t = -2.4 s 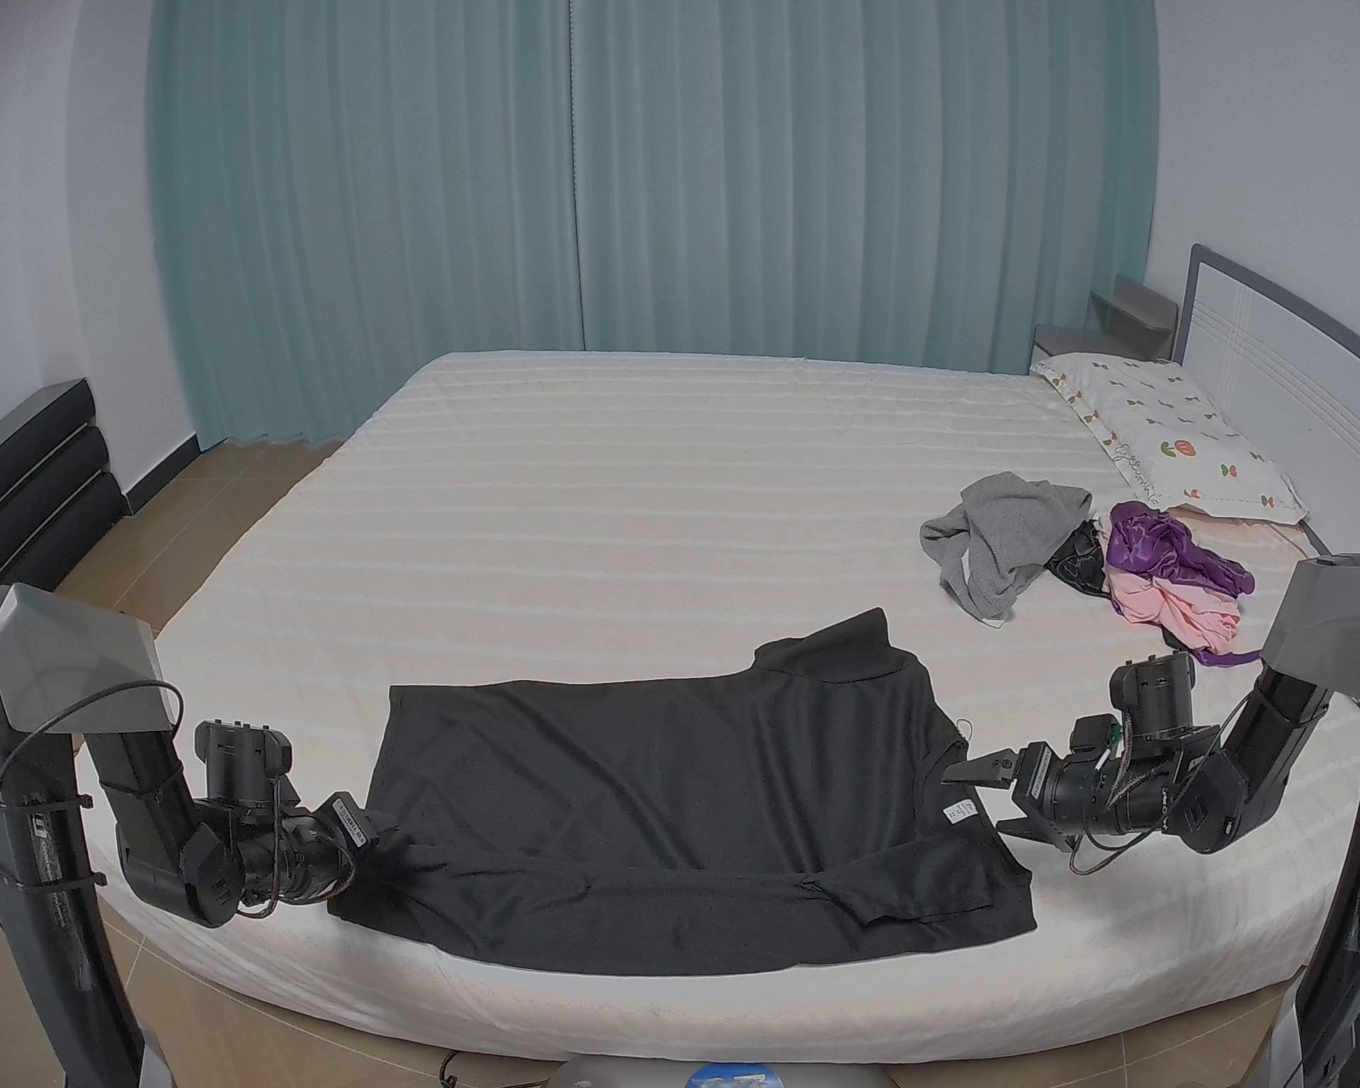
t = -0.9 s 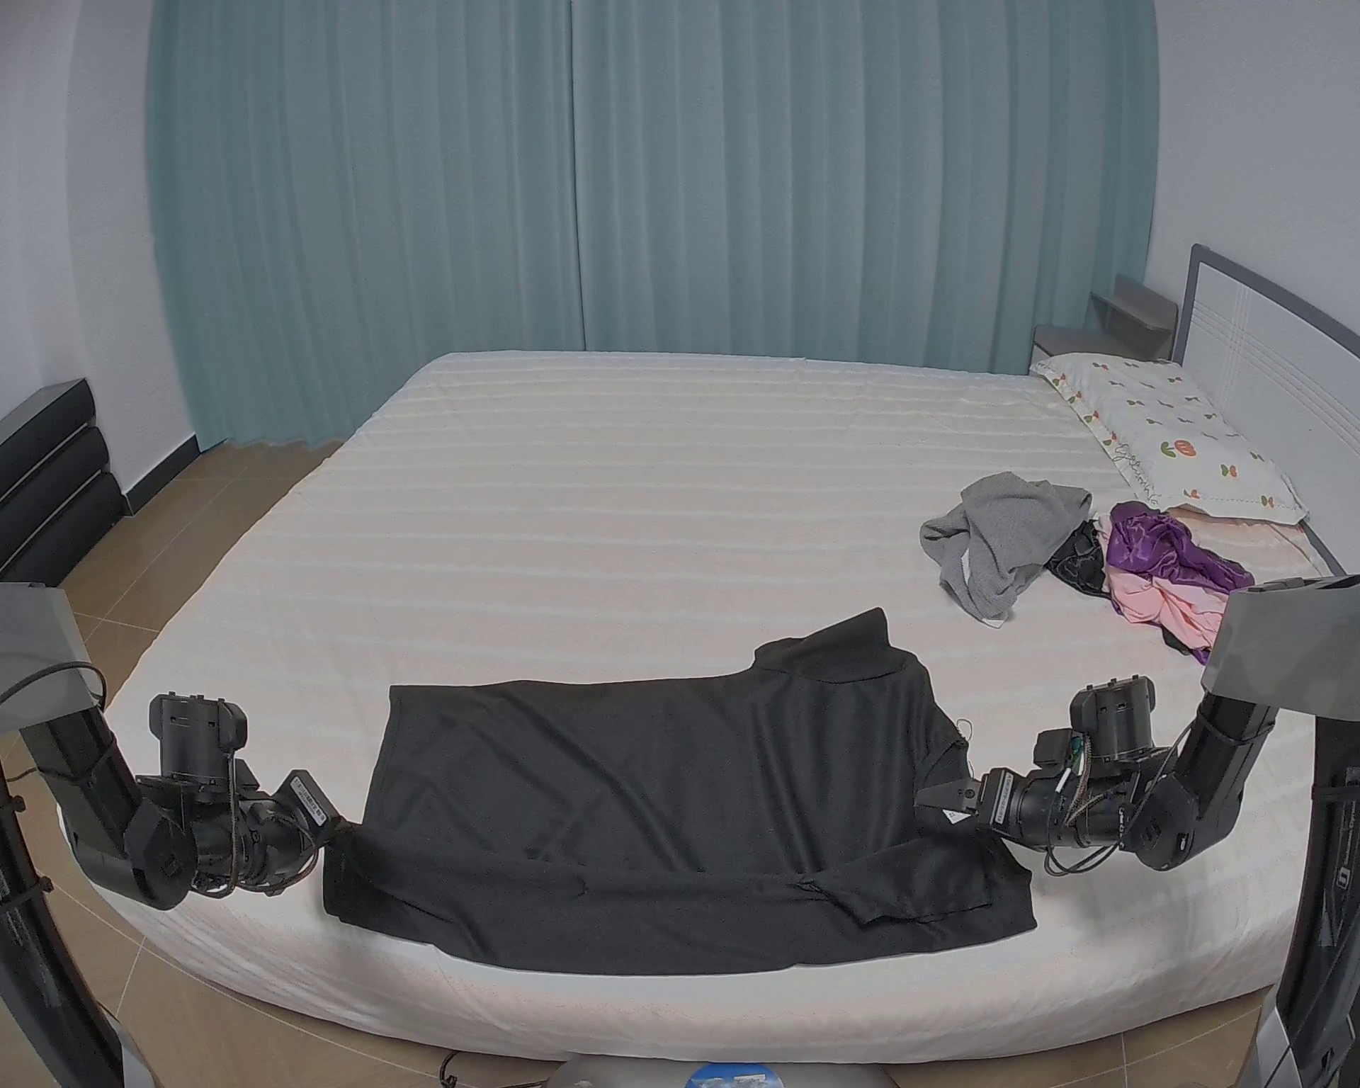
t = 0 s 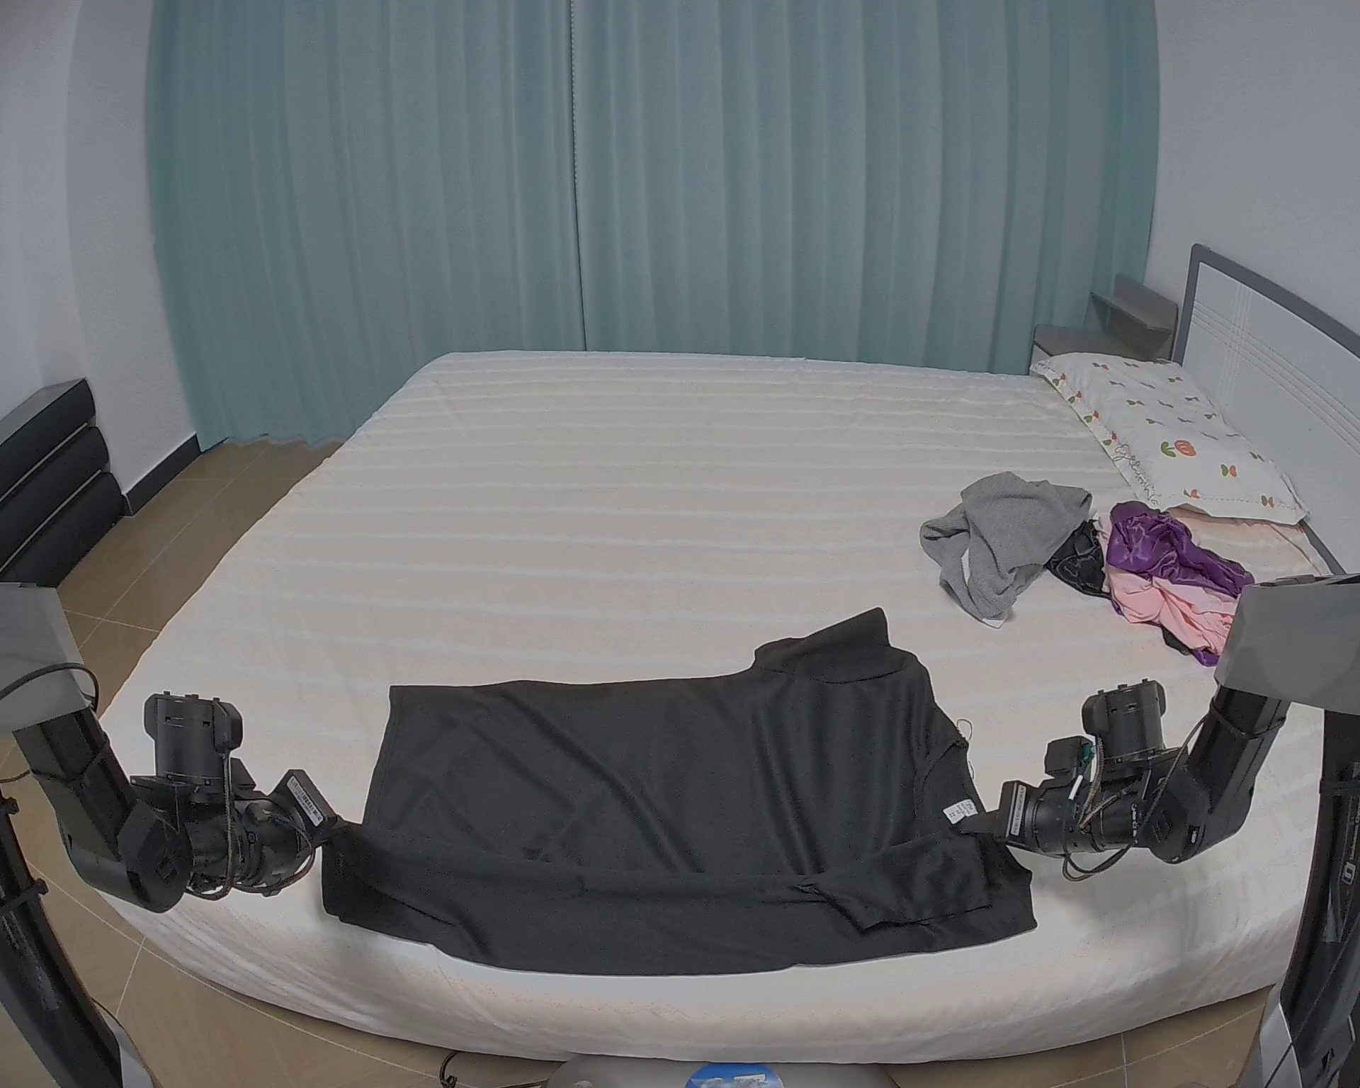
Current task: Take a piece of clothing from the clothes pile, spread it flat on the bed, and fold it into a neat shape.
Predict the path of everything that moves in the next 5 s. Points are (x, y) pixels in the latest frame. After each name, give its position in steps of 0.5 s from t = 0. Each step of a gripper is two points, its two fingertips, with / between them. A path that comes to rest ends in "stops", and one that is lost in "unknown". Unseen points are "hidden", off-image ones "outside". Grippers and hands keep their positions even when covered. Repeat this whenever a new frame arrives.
robot's left gripper: (339, 830)/(343, 826) (328, 828)/(332, 824) (314, 852)/(317, 848) (305, 861)/(309, 857) (300, 888)/(304, 884) (299, 890)/(302, 886) (318, 849)/(322, 845) (341, 833)/(345, 830) (344, 812)/(348, 809) stops
robot's right gripper: (964, 827)/(968, 828) (1000, 816)/(1003, 817) (1037, 808)/(1040, 810) (1055, 807)/(1058, 808) (1068, 837)/(1070, 839) (1073, 845)/(1076, 846) (1040, 793)/(1043, 794) (1009, 777)/(1012, 779) (994, 777)/(998, 778) stops

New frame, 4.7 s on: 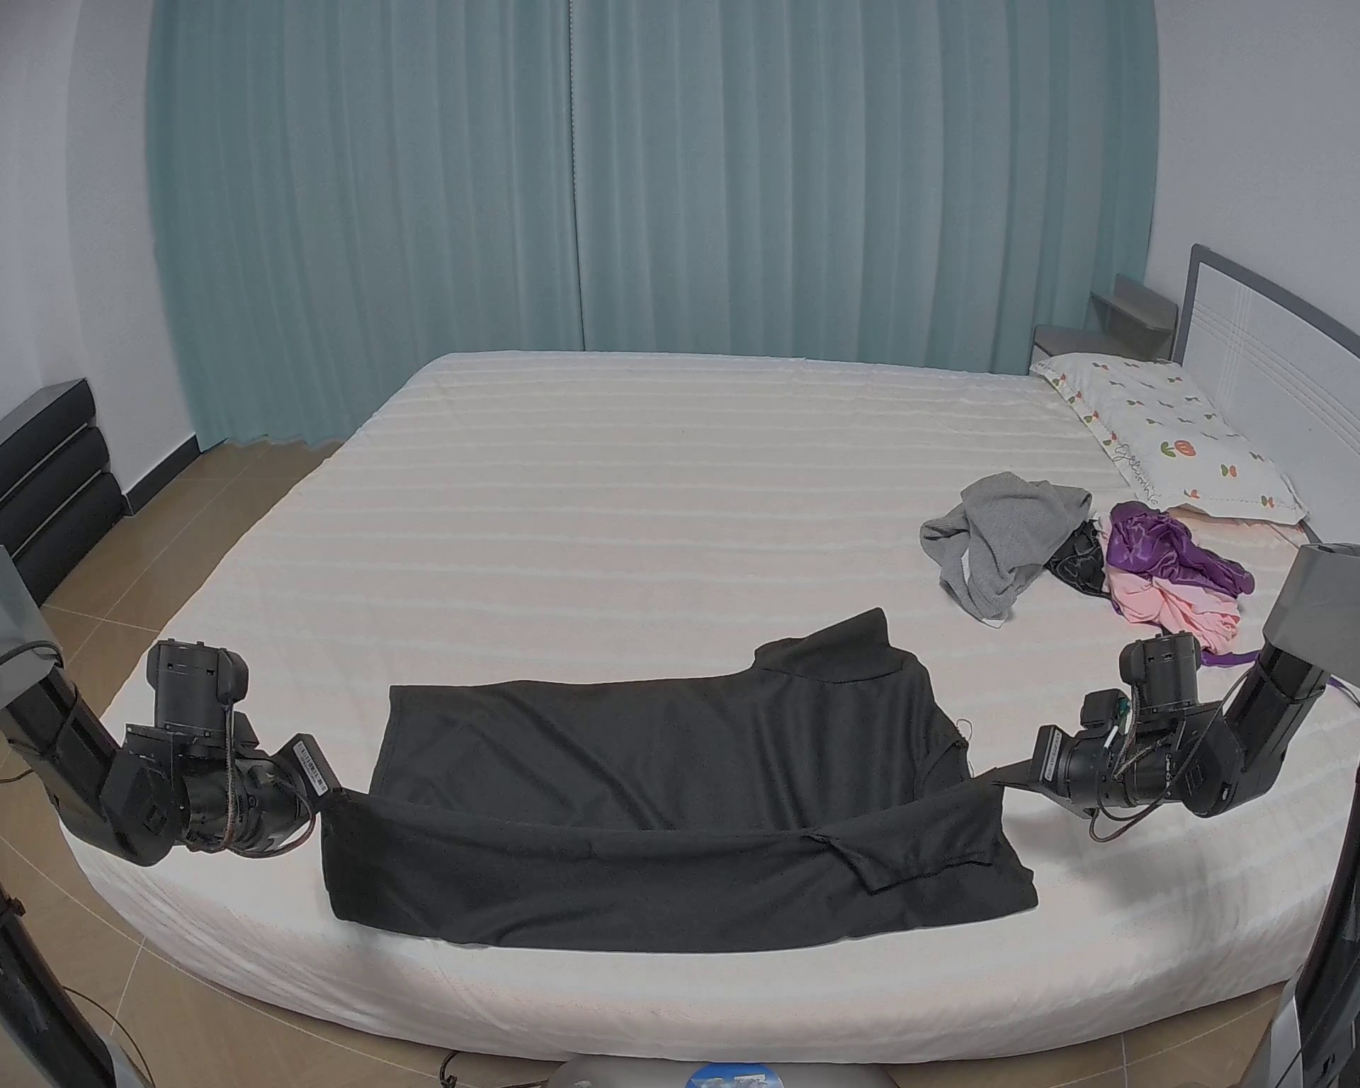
robot's left gripper: (336, 798)/(340, 794) (349, 806)/(354, 803) (362, 826)/(379, 814) (339, 844)/(398, 786) (343, 864)/(393, 795) stops
robot's right gripper: (998, 777)/(1001, 779) (993, 778)/(996, 779) (973, 782)/(977, 784) (940, 785)/(998, 827) (915, 800)/(969, 860) (901, 816)/(963, 871) (907, 816)/(957, 862) (933, 836)/(936, 840) (948, 824)/(951, 827) (964, 811)/(967, 814) (978, 822)/(983, 826)

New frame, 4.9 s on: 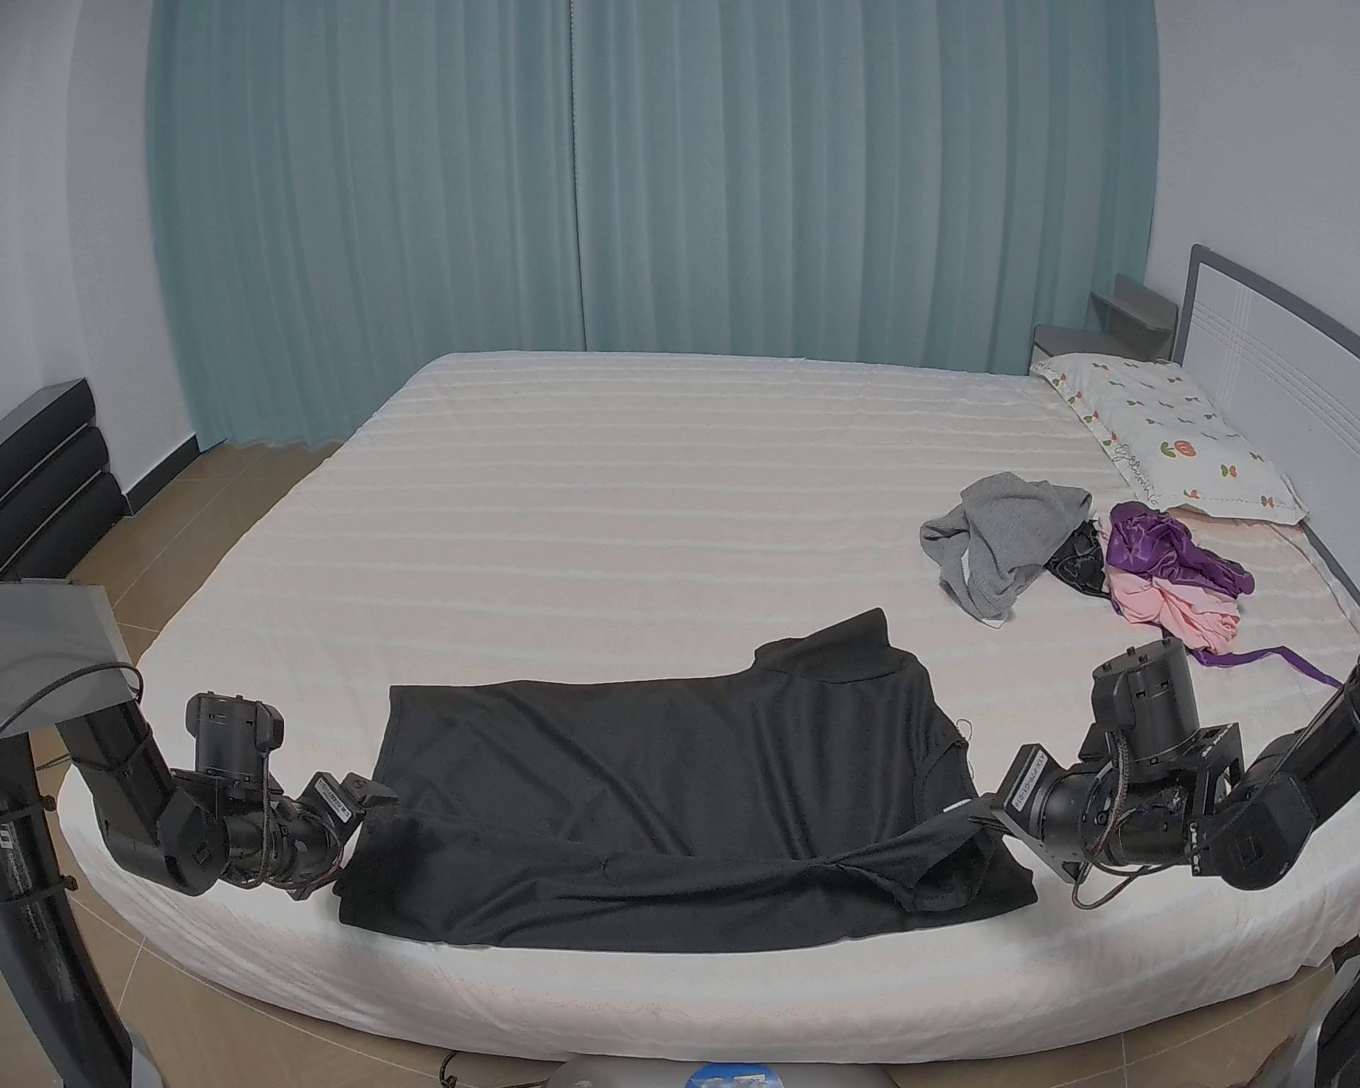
robot's left gripper: (341, 869)/(392, 800) (341, 870)/(392, 800) (338, 861)/(389, 792) (346, 842)/(396, 773) (362, 835)/(420, 775) (370, 814)/(373, 811) (352, 815)/(355, 812) (353, 815)/(356, 812) (355, 816)/(358, 812) (355, 818)/(358, 814) (341, 810)/(344, 807)
robot's right gripper: (976, 813)/(980, 816) (944, 833)/(1023, 880) (936, 804)/(1005, 840) (926, 784)/(989, 811) (921, 792)/(981, 819) (919, 784)/(979, 811) (910, 783)/(969, 807) (910, 780)/(969, 795) (907, 796)/(965, 808) (951, 809)/(955, 810) (984, 772)/(986, 773)

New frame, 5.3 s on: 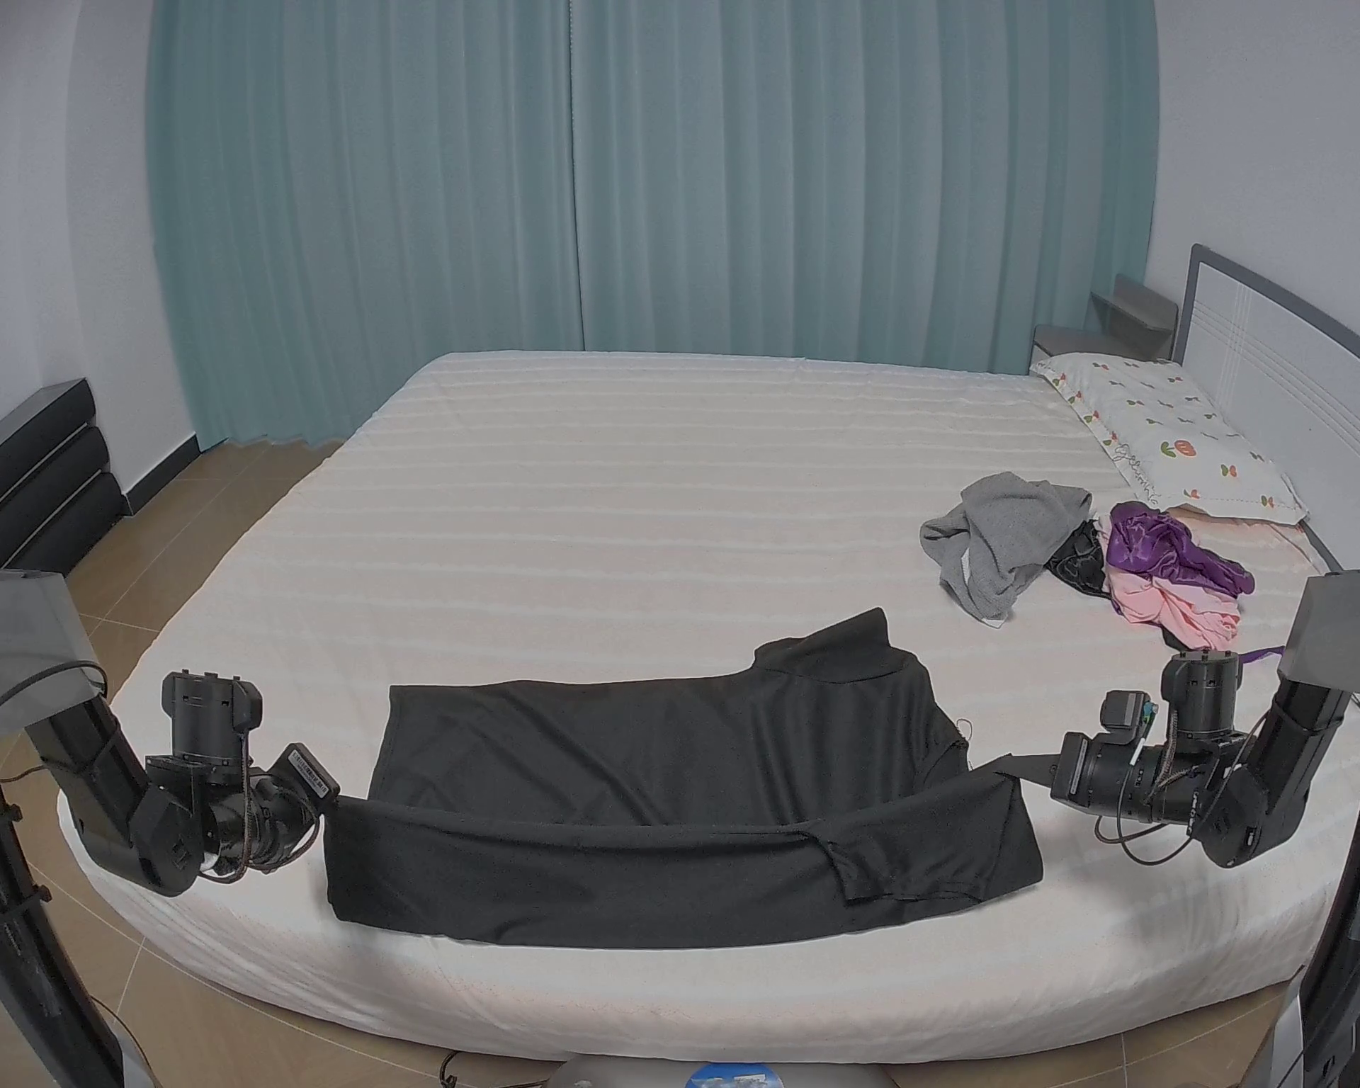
black T-shirt: (693, 797) (693, 796) (693, 795) (693, 795) (691, 795) (691, 795) (690, 801) (688, 811) (687, 821) stops
robot's left gripper: (325, 802)/(328, 798) (310, 806)/(314, 802) (311, 816)/(314, 812) (328, 804)/(332, 800) (352, 812)/(355, 809) (330, 847)/(389, 790) (321, 817)/(372, 753) (321, 815)/(372, 750) (337, 757)/(386, 691) (376, 719)/(429, 666) (379, 722)/(433, 674)
robot's right gripper: (999, 764)/(1001, 765) (1018, 758)/(1020, 759) (1013, 756)/(1015, 757) (990, 745)/(993, 746) (971, 764)/(974, 765) (942, 760)/(987, 783) (956, 730)/(996, 770) (953, 741)/(993, 782) (953, 745)/(991, 788) stops

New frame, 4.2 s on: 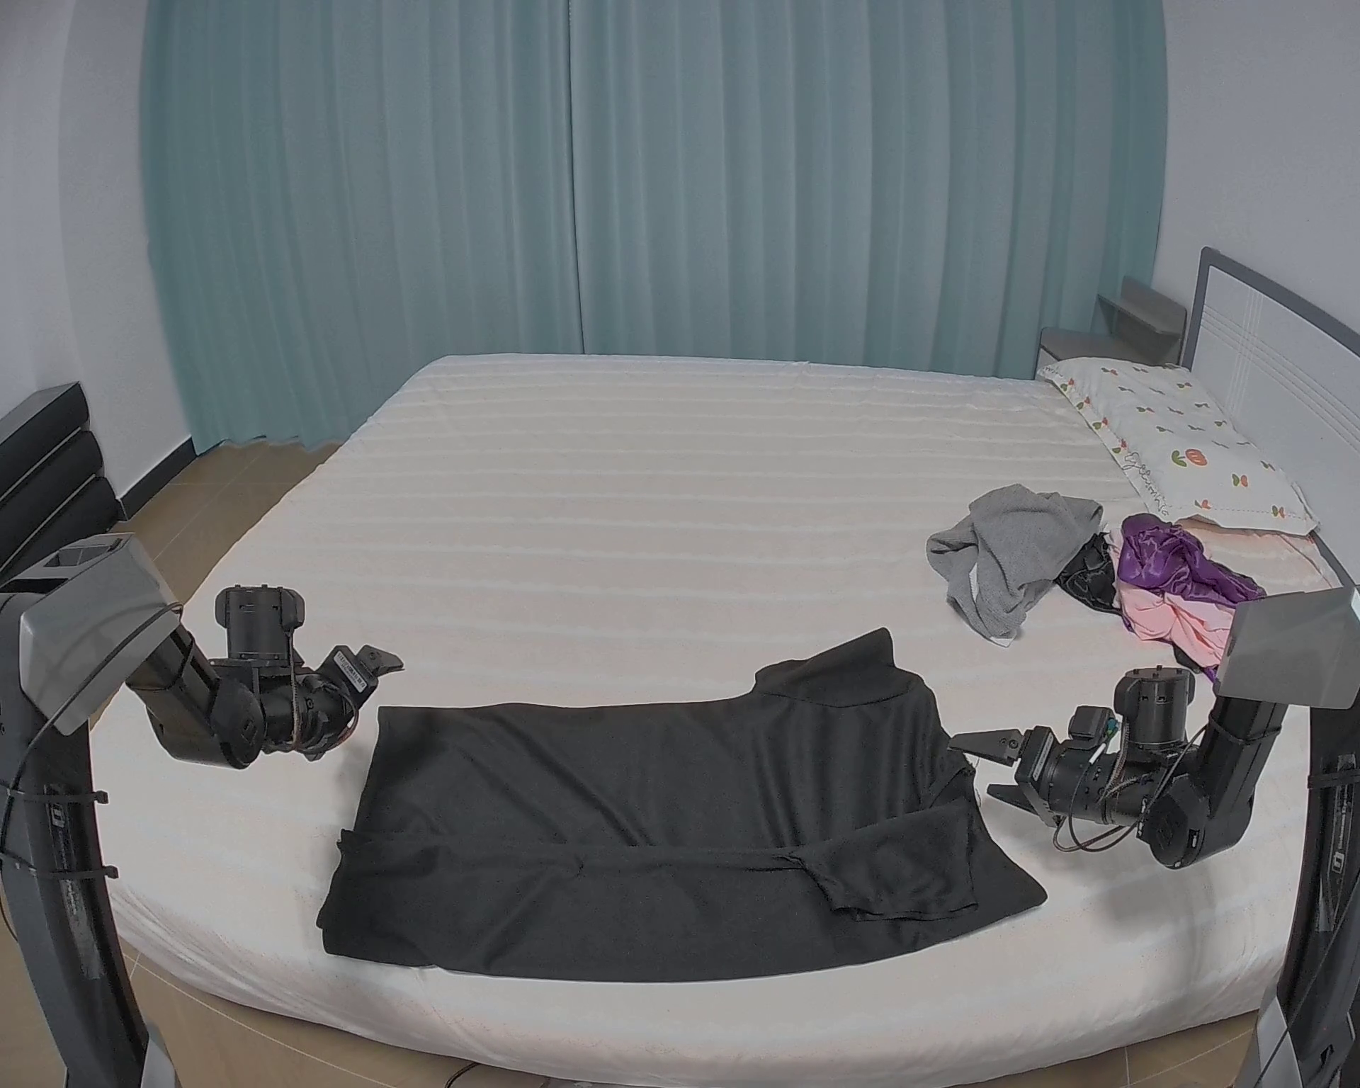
black T-shirt: (686, 824) (686, 824) (686, 824) (686, 824) (682, 820) (682, 820) (682, 820) (682, 819) (680, 809) (677, 797) (676, 796)
robot's left gripper: (348, 729)/(398, 668) (379, 728)/(435, 681) (375, 722)/(430, 675) (391, 702)/(394, 700) (375, 683)/(378, 680) (378, 682)/(381, 679) (379, 684)/(381, 681) (377, 684)/(379, 680) (368, 671)/(371, 667) (351, 650)/(354, 646) (354, 656)/(357, 652)
robot's right gripper: (953, 743)/(990, 789) (950, 745)/(987, 791) (949, 746)/(986, 792) (949, 741)/(987, 787) (929, 683)/(976, 726) (885, 645)/(944, 677) (868, 647)/(928, 676) (901, 662)/(904, 663) (923, 638)/(926, 641) (928, 614)/(932, 616) (928, 621)/(931, 623)

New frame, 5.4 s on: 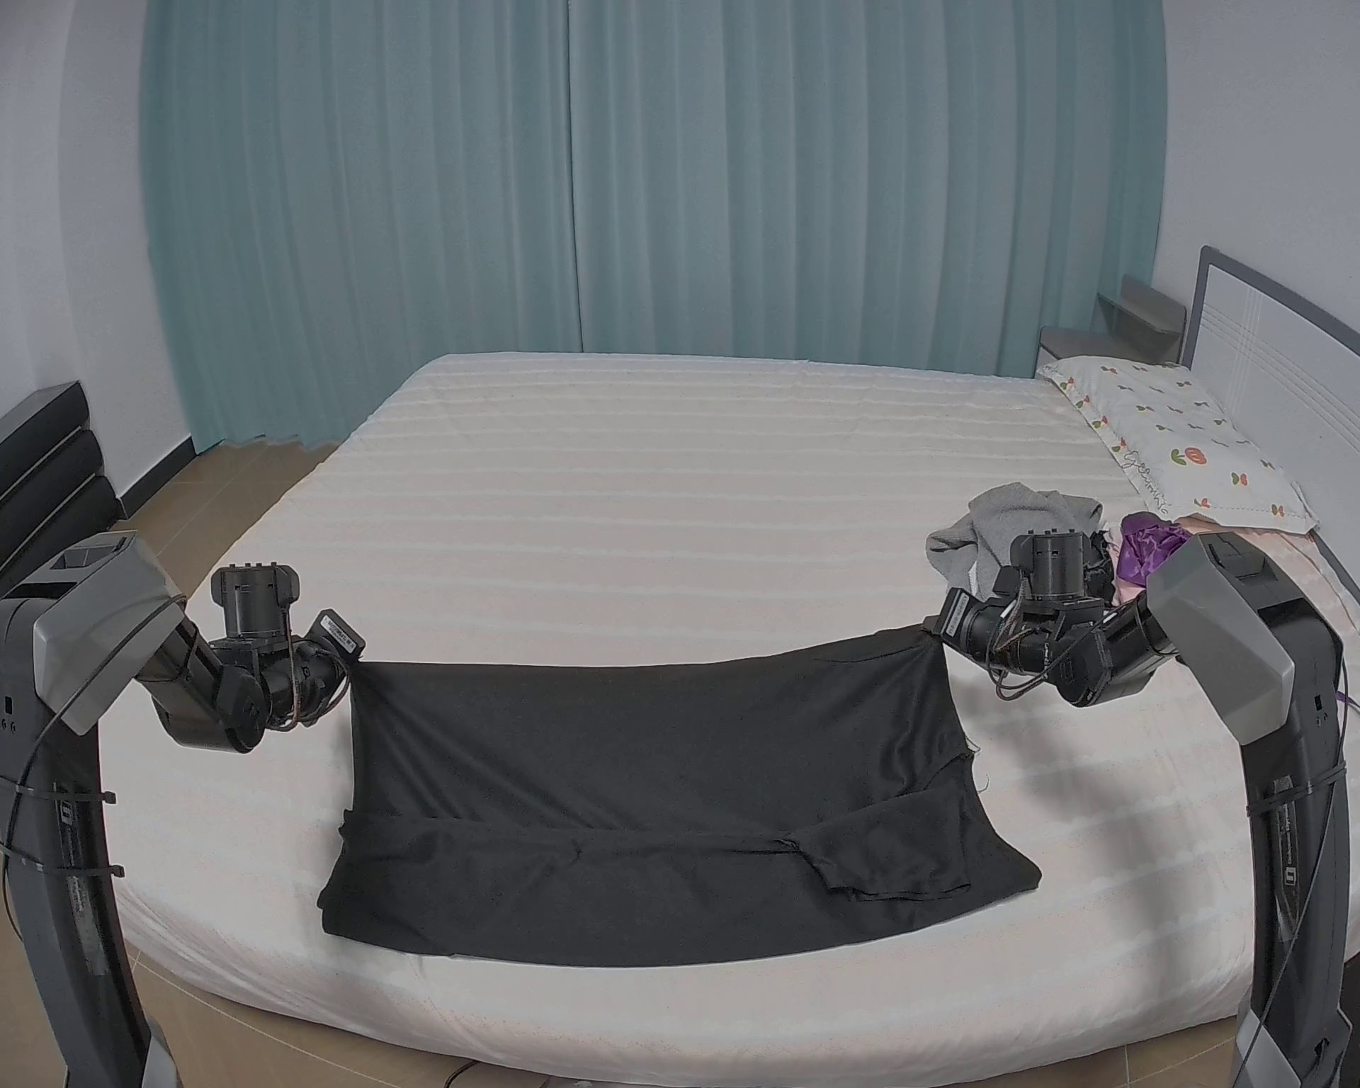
black T-shirt: (678, 799) (678, 799) (678, 808) (676, 821) (686, 839) stops
robot's left gripper: (353, 659)/(356, 655) (348, 670)/(351, 666) (352, 678)/(354, 674) (346, 693)/(349, 689) (339, 742)/(342, 738) (338, 789)/(341, 786) (336, 820)/(349, 808) (317, 799)/(369, 740) (340, 798)/(396, 746) (357, 768)/(360, 765) (354, 759)/(356, 755)
robot's right gripper: (930, 626)/(933, 628) (936, 624)/(939, 626) (930, 646)/(933, 649) (945, 657)/(948, 659) (964, 714)/(967, 716) (970, 739)/(973, 740) (958, 764)/(981, 774) (935, 725)/(993, 753) (918, 728)/(980, 756) (932, 740)/(950, 748) (950, 715)/(955, 718)

